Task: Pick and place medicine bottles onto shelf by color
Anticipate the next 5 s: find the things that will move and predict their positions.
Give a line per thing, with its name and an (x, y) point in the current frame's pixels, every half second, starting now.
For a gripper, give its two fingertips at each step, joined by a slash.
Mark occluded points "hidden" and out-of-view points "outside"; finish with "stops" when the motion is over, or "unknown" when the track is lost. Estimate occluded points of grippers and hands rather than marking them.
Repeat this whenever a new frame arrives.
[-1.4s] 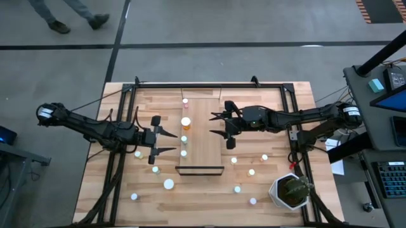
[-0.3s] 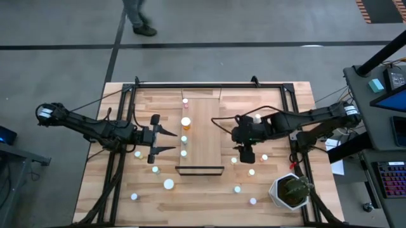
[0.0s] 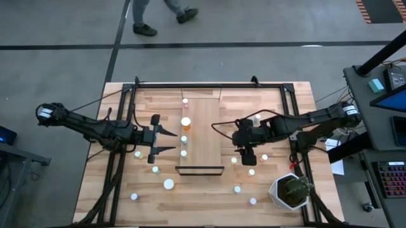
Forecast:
small yellow medicine bottle: (233, 161) (233, 161) (233, 161) (233, 161) (233, 161) hidden hidden hidden hidden (200, 151) (200, 152)
robot's right gripper: (235, 152)/(234, 143) (235, 157)/(235, 149) (235, 164)/(234, 154) (232, 165)/(231, 157) (233, 162)/(233, 158) (231, 152)/(231, 147) (228, 144)/(227, 139) (220, 142)/(220, 137) (206, 148)/(205, 143) (198, 155)/(198, 150) (199, 155)/(198, 151)

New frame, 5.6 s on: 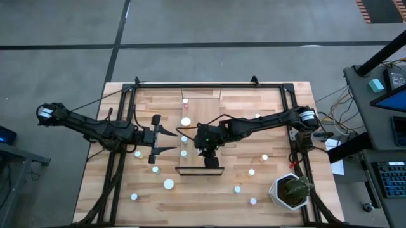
small yellow medicine bottle: (200, 152) (200, 152) (200, 152) (205, 146) (203, 144) (200, 151) (199, 154) stops
robot's right gripper: (199, 155)/(199, 151) (199, 155)/(199, 151) (198, 155)/(197, 151) (206, 148)/(204, 144) (201, 147)/(200, 143) (199, 155)/(197, 151) (199, 156)/(197, 152) (198, 157)/(195, 150) (204, 151)/(201, 145) (203, 151)/(203, 151) (200, 154)/(200, 153)

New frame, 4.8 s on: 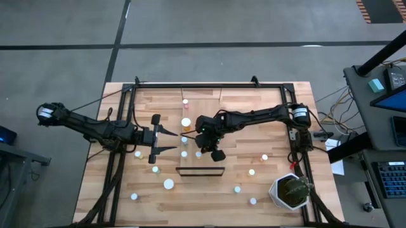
small yellow medicine bottle: (199, 155) (197, 156) (197, 156) (197, 156) (197, 156) (197, 156) (197, 156) (197, 151) (199, 137) (200, 124) (194, 111)
robot's left gripper: (178, 136)/(177, 146) (178, 136)/(177, 146) (178, 136)/(177, 146) (178, 136)/(177, 146) (178, 136)/(177, 146) (178, 136)/(177, 146) (178, 136)/(177, 146) (178, 136)/(177, 146) (178, 136)/(177, 146) (178, 135)/(177, 146) (171, 122)/(172, 132)
robot's right gripper: (201, 153)/(201, 153) (201, 154)/(201, 154) (198, 155)/(198, 155) (200, 149)/(200, 149) (198, 145)/(197, 142) (200, 153)/(197, 145) (199, 158)/(195, 150) (197, 159)/(193, 151) (196, 156)/(194, 152) (198, 125)/(198, 120) (192, 108)/(193, 105)

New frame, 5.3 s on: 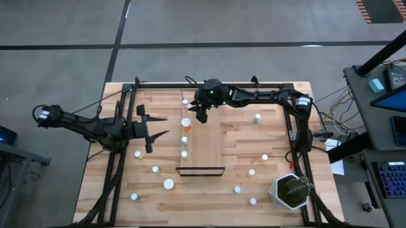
robot's left gripper: (167, 120)/(169, 130) (164, 118)/(166, 128) (164, 119)/(166, 128) (164, 119)/(166, 128) (164, 119)/(166, 128) (164, 119)/(166, 128) (164, 119)/(166, 128) (164, 119)/(166, 128) (166, 118)/(168, 128) (180, 132)/(181, 142) (187, 129)/(189, 138)
robot's right gripper: (188, 108)/(189, 105) (187, 110)/(187, 107) (188, 110)/(188, 107) (188, 112)/(189, 107) (189, 109)/(190, 104) (195, 112)/(195, 111) (192, 112)/(192, 111) (189, 110)/(189, 110) (190, 108)/(190, 108) (194, 117)/(194, 117) (206, 121)/(206, 121)

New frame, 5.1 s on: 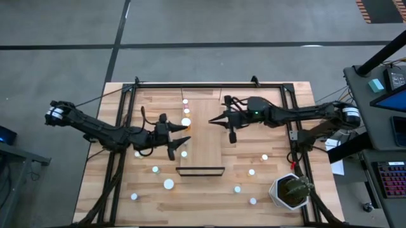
robot's left gripper: (188, 127)/(191, 136) (193, 118)/(195, 123) (188, 107)/(188, 107) (189, 110)/(189, 110) (186, 110)/(186, 110) (186, 110)/(186, 110) (186, 111)/(186, 111) (185, 110)/(185, 110) (184, 110)/(184, 110) (185, 108)/(185, 108) (189, 125)/(189, 125)
robot's right gripper: (209, 121)/(209, 121) (214, 119)/(214, 119) (214, 117)/(214, 117) (215, 114)/(215, 114) (215, 114)/(215, 114) (215, 114)/(215, 114) (215, 114)/(215, 114) (215, 115)/(215, 115) (215, 115)/(215, 115) (215, 115)/(215, 115) (214, 123)/(214, 123)

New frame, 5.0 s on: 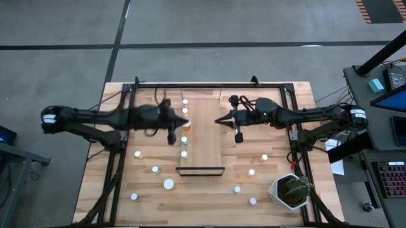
small green medicine bottle: (156, 170) (156, 170) (156, 170) (156, 170) (156, 170) hidden hidden (161, 167) (180, 139) (196, 135) hidden
robot's left gripper: (189, 122)/(189, 122) (179, 166)/(179, 166) (158, 174)/(158, 174) (153, 170)/(154, 170) (153, 165)/(159, 170) (153, 167)/(157, 171) (152, 173)/(154, 176) (158, 173)/(158, 178) (180, 132)/(181, 136) (194, 134)/(195, 138) (195, 139)/(196, 143)
robot's right gripper: (214, 122)/(214, 122) (213, 136)/(213, 136) (214, 143)/(214, 143) (214, 141)/(214, 141) (214, 141)/(214, 141) (214, 141)/(214, 141) (214, 142)/(214, 142) (214, 142)/(214, 142) (217, 137)/(217, 137) (223, 136)/(223, 136) (223, 136)/(223, 136)

